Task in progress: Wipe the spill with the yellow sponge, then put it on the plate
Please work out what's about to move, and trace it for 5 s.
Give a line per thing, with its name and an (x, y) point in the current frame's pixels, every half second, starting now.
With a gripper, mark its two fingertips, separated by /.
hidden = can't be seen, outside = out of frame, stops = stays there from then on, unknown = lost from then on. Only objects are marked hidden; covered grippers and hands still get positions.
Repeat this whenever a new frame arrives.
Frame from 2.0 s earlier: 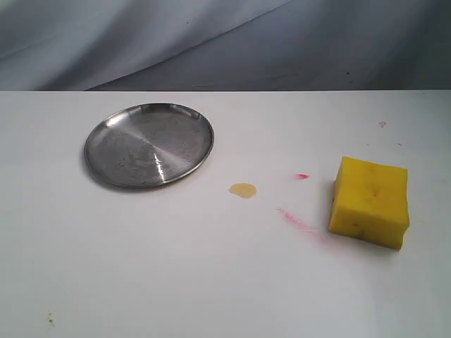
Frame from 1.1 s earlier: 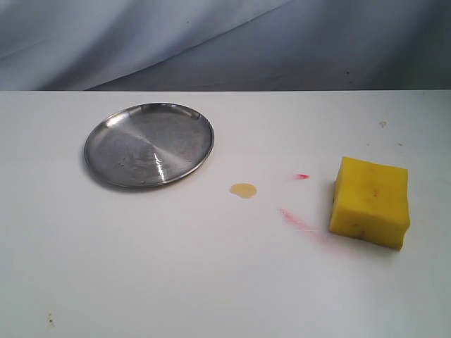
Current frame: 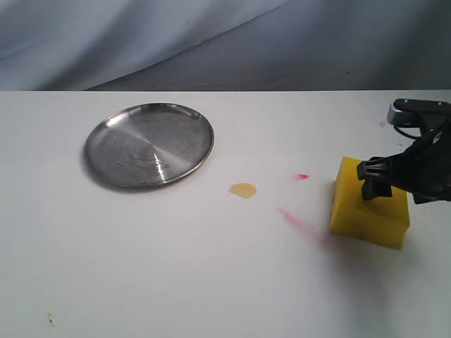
yellow sponge: (369, 202) (368, 196) (281, 182) (228, 189) (248, 189) (282, 189) (246, 216) (293, 191) (325, 179) (326, 189) (326, 198)
robot's right gripper: (365, 193)/(413, 197) (364, 199)/(375, 199) (279, 185)/(288, 182) (224, 191)/(232, 188) (253, 195)/(260, 193) (325, 185)/(332, 183) (239, 227)/(243, 221) (276, 187)/(281, 183) (303, 203)/(308, 200) (232, 228)/(236, 222) (323, 206)/(328, 203)

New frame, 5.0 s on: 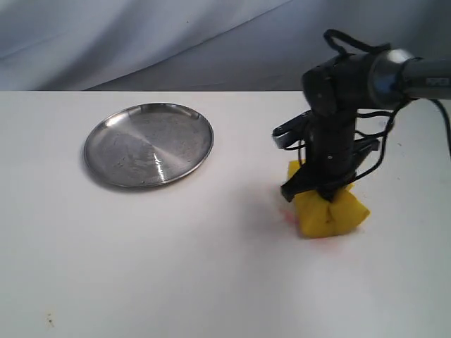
yellow sponge: (326, 198) (236, 151) (146, 104) (145, 109) (161, 135) stops
robot's right gripper: (323, 206)/(328, 203) (218, 204)/(223, 200) (149, 111)/(155, 108) (144, 115)/(151, 116) (142, 119)/(175, 124) (143, 115)/(143, 115) (125, 111)/(125, 111) (139, 133)/(139, 133) (317, 150)/(317, 150) outside outside

